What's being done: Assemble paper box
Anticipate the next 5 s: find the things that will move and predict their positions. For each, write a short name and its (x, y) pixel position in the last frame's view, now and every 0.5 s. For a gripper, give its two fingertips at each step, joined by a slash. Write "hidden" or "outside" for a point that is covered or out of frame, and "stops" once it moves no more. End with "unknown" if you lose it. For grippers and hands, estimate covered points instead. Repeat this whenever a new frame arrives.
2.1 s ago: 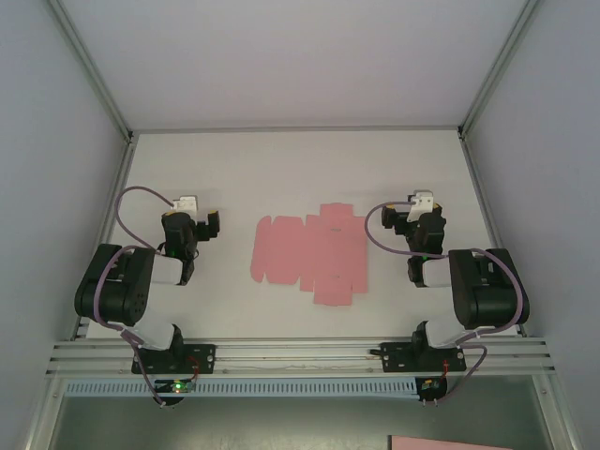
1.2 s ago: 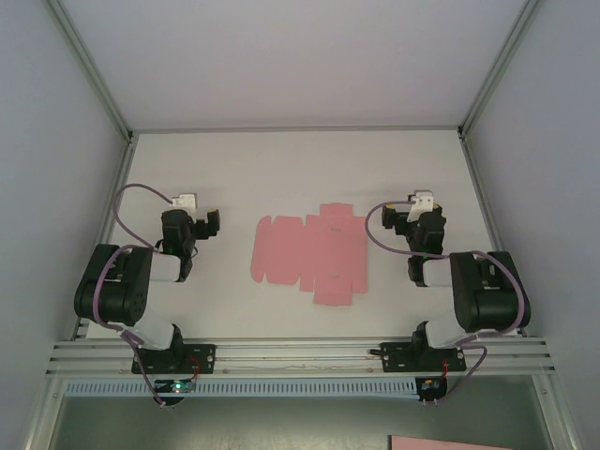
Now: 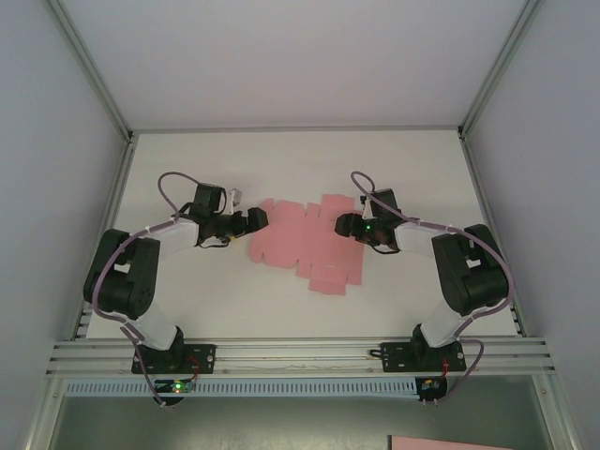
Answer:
pink paper box: (310, 241) (310, 234) (309, 209) (306, 181) (308, 183) (299, 203) (306, 248) (306, 259) (305, 259) (301, 256) (294, 244)
robot's left gripper: (247, 230)/(269, 221) (274, 227)/(281, 222) (273, 202)/(274, 202) (257, 191)/(257, 191) (257, 192)/(258, 192) (215, 199)/(242, 193) (210, 208)/(243, 201) (246, 198)/(275, 195) (264, 207)/(291, 210) (273, 211)/(301, 212) (272, 204)/(301, 198)
robot's right gripper: (340, 226)/(356, 231) (339, 221)/(355, 226) (353, 198)/(373, 202) (361, 198)/(366, 197) (363, 192)/(367, 189) (343, 200)/(344, 199) (335, 236)/(335, 236) (329, 225)/(329, 225) (329, 220)/(329, 219) (329, 223)/(329, 222) (324, 217)/(325, 217)

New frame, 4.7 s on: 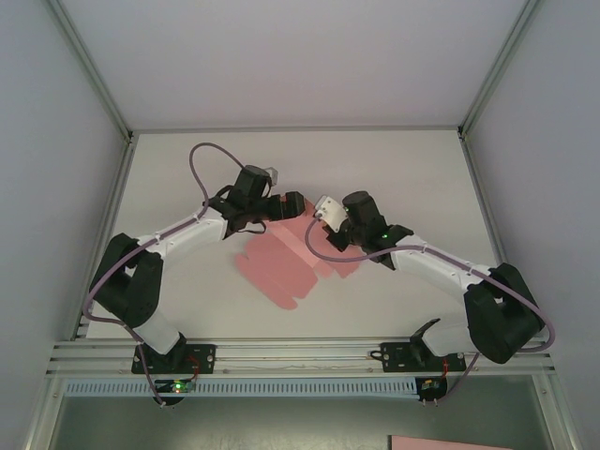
pink paper box: (295, 251) (292, 240) (295, 240) (296, 239) (298, 238) (301, 237) (303, 241) (306, 251) (310, 256) (315, 255) (319, 252)
robot's left gripper: (275, 208)/(303, 203) (258, 201)/(289, 199) (248, 210)/(268, 212) (261, 207)/(271, 211) (268, 212)/(268, 212) (281, 216)/(281, 217) (293, 226)/(293, 226) (298, 242)/(298, 242) (289, 237)/(296, 242) (239, 219)/(273, 226) (221, 221)/(254, 220)
robot's right gripper: (326, 220)/(326, 220) (327, 213)/(327, 212) (331, 223)/(332, 223) (332, 221)/(332, 220) (337, 216)/(337, 215) (340, 214)/(340, 213) (339, 216)/(339, 215) (334, 233)/(334, 233) (335, 224)/(335, 224) (332, 221)/(332, 221) (333, 216)/(333, 216)

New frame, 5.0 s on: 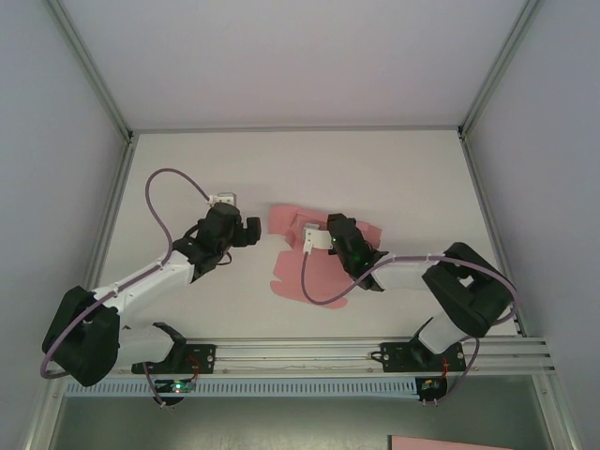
pink paper box: (319, 252) (318, 249) (322, 250) (321, 251) (321, 253) (320, 253) (319, 250) (315, 249) (311, 246) (309, 245) (307, 243)
robot's left gripper: (221, 221)/(254, 220) (217, 213)/(248, 207) (267, 218)/(287, 221) (284, 230)/(297, 237) (296, 227)/(302, 231) (297, 224)/(301, 226) (299, 220)/(300, 221) (296, 217)/(297, 217) (293, 218)/(293, 218) (284, 220)/(285, 221) (281, 206)/(281, 206)
robot's right gripper: (333, 216)/(333, 216) (330, 214)/(330, 214) (330, 216)/(330, 216) (333, 217)/(333, 216) (334, 219)/(334, 219) (334, 221)/(334, 221) (336, 221)/(336, 221) (336, 218)/(336, 217) (327, 227)/(330, 217) (328, 223)/(349, 190) (353, 208)/(386, 188)

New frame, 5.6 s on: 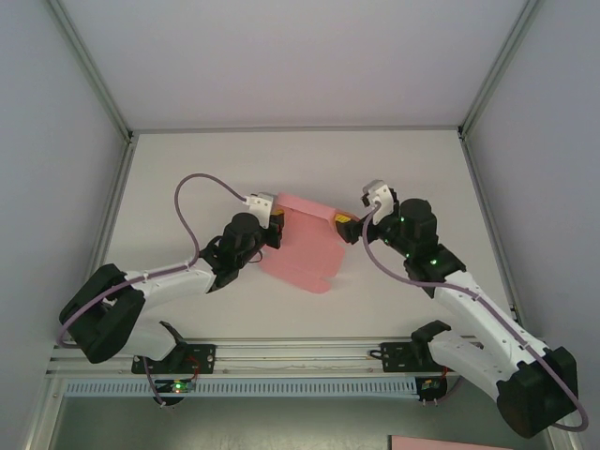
pink paper box: (305, 242) (303, 245) (304, 255) (307, 261) (309, 262) (310, 260) (310, 242) (305, 218) (301, 211) (299, 214) (296, 215)
robot's left gripper: (282, 210)/(282, 210) (281, 210)/(282, 210) (288, 220)/(288, 221) (295, 227)/(295, 227) (294, 227)/(298, 229) (294, 226)/(298, 228) (293, 220)/(293, 220) (272, 198)/(272, 198) stops
robot's right gripper: (339, 212)/(368, 192) (343, 219)/(375, 197) (324, 190)/(349, 180) (307, 212)/(329, 206) (304, 222)/(326, 217) (304, 222)/(325, 217) (314, 208)/(337, 202) (367, 200)/(399, 197) (360, 203)/(390, 200) (336, 197)/(364, 188) (326, 194)/(357, 186)

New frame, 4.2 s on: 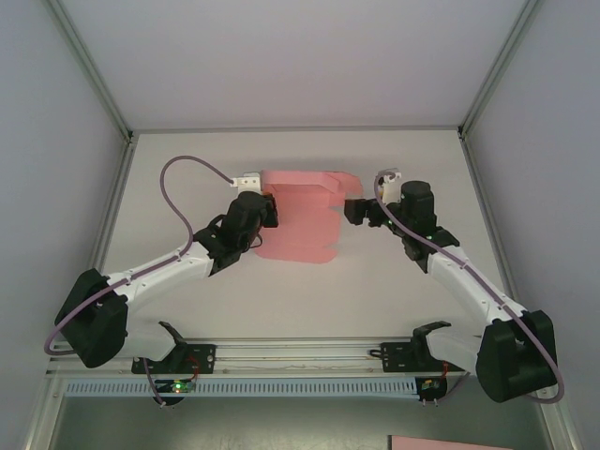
pink paper box: (301, 214) (298, 214) (295, 215) (292, 216) (289, 222) (287, 229) (288, 229) (295, 224) (302, 217) (309, 205) (308, 208)
robot's left gripper: (269, 194)/(269, 194) (271, 197)/(271, 197) (269, 197)/(269, 197) (260, 202)/(260, 202) (269, 206)/(269, 206) (269, 207)/(270, 207) (268, 206)/(269, 206) (272, 207)/(272, 207) (279, 204)/(279, 204) (281, 196)/(281, 196) (279, 202)/(280, 202)
robot's right gripper: (349, 199)/(378, 192) (330, 197)/(358, 187) (332, 192)/(365, 184) (379, 191)/(414, 186) (358, 186)/(374, 178) (329, 216)/(338, 203) (319, 216)/(333, 197) (321, 224)/(334, 206) (330, 189)/(333, 187) (342, 174)/(343, 174) (329, 184)/(349, 177)

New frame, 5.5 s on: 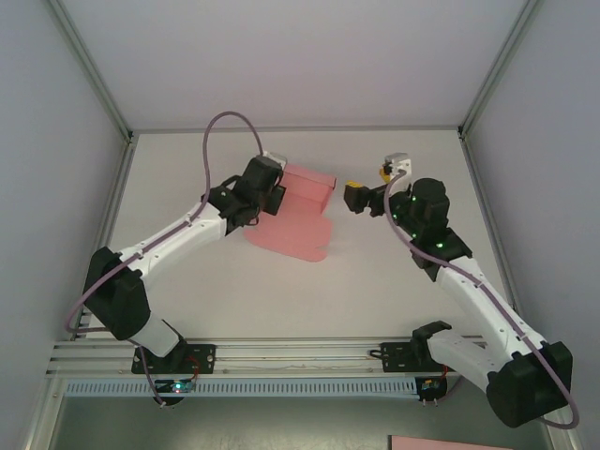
pink paper box: (292, 210) (246, 225) (275, 236) (299, 243) (299, 243) (299, 243) (299, 243) (298, 244) (300, 235) (296, 216) (289, 221)
robot's left gripper: (271, 185)/(271, 185) (269, 195)/(269, 195) (312, 241)/(312, 241) (333, 252)/(322, 255) (340, 233)/(319, 244) (292, 171)/(312, 206) (202, 235)/(238, 232) (214, 245)/(249, 241) (214, 248)/(248, 242) (233, 231)/(260, 221) (265, 216)/(289, 213)
robot's right gripper: (349, 180)/(381, 170) (372, 194)/(405, 189) (383, 197)/(416, 194) (381, 200)/(413, 197) (380, 201)/(412, 198) (340, 237)/(363, 234) (327, 257)/(341, 256) (323, 256)/(333, 255) (330, 249)/(330, 249) (315, 210)/(315, 210) (304, 212)/(304, 212)

